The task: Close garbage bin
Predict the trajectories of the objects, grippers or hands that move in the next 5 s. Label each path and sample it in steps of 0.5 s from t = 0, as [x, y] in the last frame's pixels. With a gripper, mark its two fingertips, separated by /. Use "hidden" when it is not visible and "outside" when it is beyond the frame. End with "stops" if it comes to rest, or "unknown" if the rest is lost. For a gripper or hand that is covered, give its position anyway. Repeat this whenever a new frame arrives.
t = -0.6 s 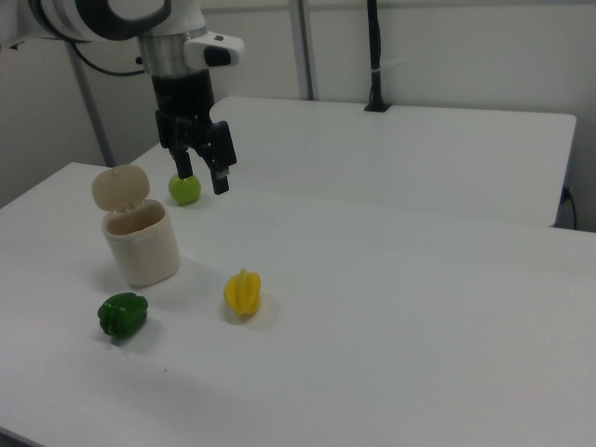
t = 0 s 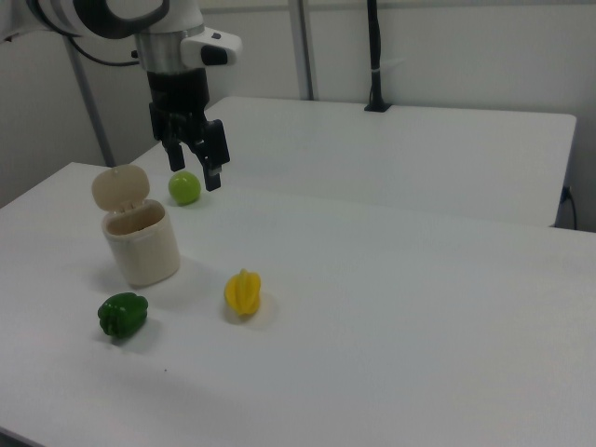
gripper: [213, 188]/[181, 171] [213, 189]/[181, 169] [199, 188]/[188, 181] [192, 184]/[192, 184] [170, 177]/[169, 177] [137, 168]/[137, 168] [133, 151]/[133, 151] [131, 150]/[131, 150] [118, 144]/[118, 144] [109, 148]/[109, 148] [114, 159]/[113, 159]

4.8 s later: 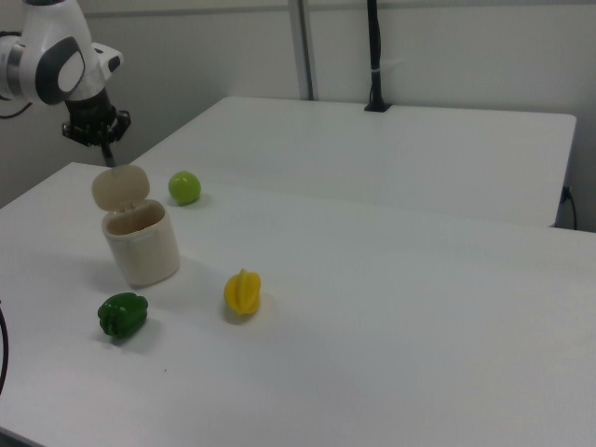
beige garbage bin lid: [120, 187] [122, 191] [124, 195] [127, 200] [131, 209] [133, 214] stops
gripper: [110, 154]/[110, 155] [116, 161]/[115, 162] [114, 178]/[114, 178] [125, 191]/[124, 191] [133, 207]/[132, 208] [142, 216]/[142, 216] [146, 224]/[146, 224] [146, 220]/[146, 220] [132, 199]/[131, 199] [168, 192]/[168, 192] [207, 196]/[197, 193]

